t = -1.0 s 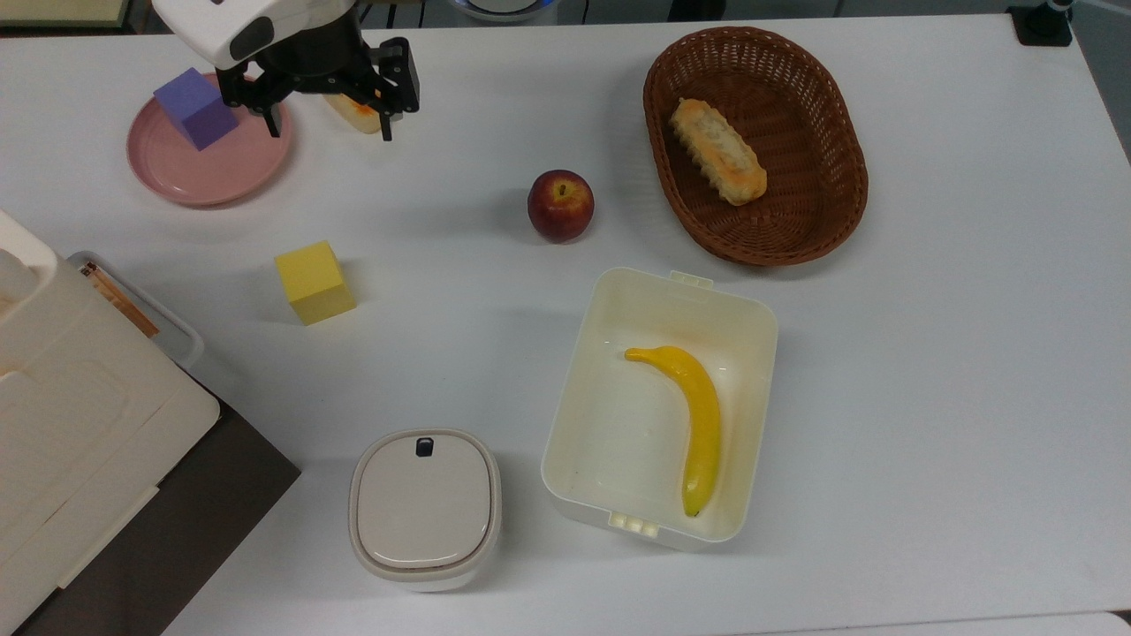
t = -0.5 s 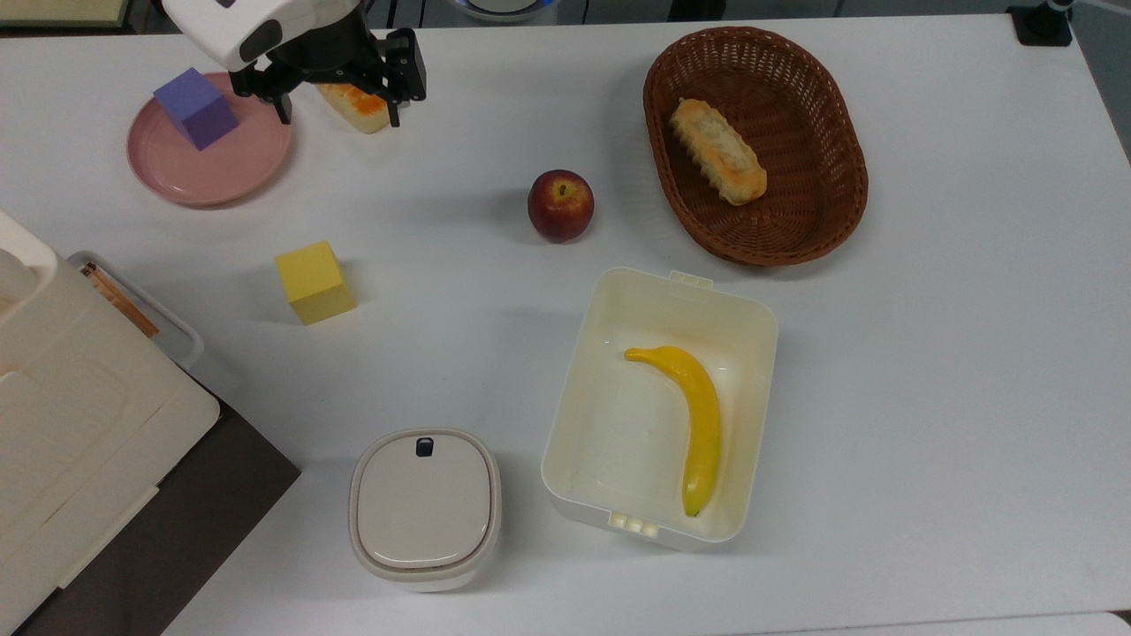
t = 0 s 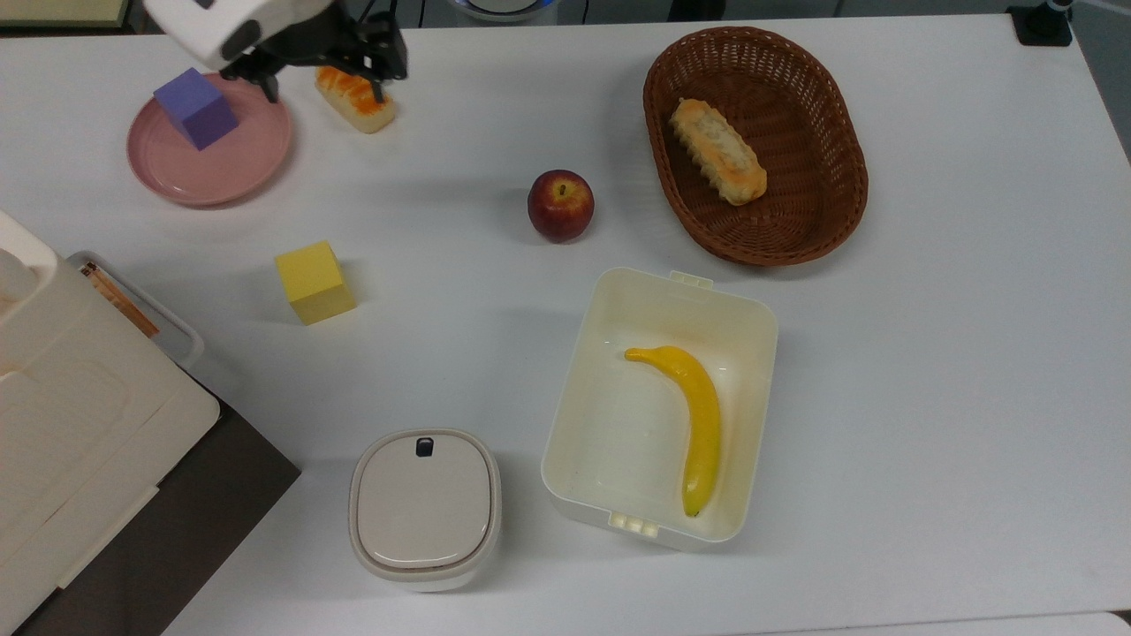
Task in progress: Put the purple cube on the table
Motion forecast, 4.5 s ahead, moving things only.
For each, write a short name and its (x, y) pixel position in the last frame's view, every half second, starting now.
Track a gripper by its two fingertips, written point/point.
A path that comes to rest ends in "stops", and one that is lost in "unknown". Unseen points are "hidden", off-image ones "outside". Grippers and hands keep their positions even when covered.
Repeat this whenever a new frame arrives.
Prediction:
purple cube: (196, 110) (196, 110) (196, 110) (196, 110) (196, 110) (200, 108) hidden hidden (406, 290) (431, 322)
gripper: (281, 97)/(378, 97) (190, 52)/(280, 45) (144, 60)/(223, 48) (129, 88)/(204, 73) (151, 110)/(221, 91) (170, 110)/(213, 97) (187, 109)/(227, 96) (329, 148)/(371, 133) (345, 163)/(429, 140) (303, 131)/(400, 118)

